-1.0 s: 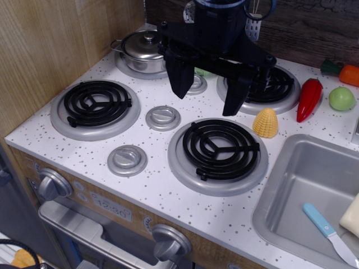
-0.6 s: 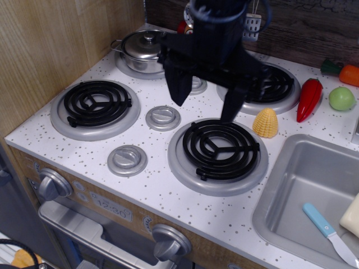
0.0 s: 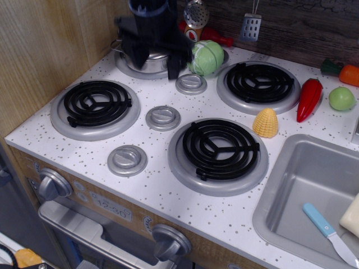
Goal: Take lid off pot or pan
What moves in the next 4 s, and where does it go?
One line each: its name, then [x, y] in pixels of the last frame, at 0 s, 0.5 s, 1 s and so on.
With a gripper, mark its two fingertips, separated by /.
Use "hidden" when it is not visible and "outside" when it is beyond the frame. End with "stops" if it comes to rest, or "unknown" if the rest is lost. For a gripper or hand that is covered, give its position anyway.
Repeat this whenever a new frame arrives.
steel pot lid: [149, 44] [149, 44] [149, 44] [149, 44] [148, 43] [143, 46] [140, 43] [134, 62] [121, 89]
small steel pot: [149, 54] [149, 54] [149, 54] [149, 53] [148, 52] [142, 55] [135, 55] stops
black robot gripper: [139, 68]/[173, 79] [136, 38]/[162, 51] [138, 29]/[164, 44] [140, 33]/[155, 45] [144, 35]/[153, 43] [140, 37]/[148, 44] [139, 32]/[146, 38] [131, 51]/[139, 57] [116, 77]/[126, 83]

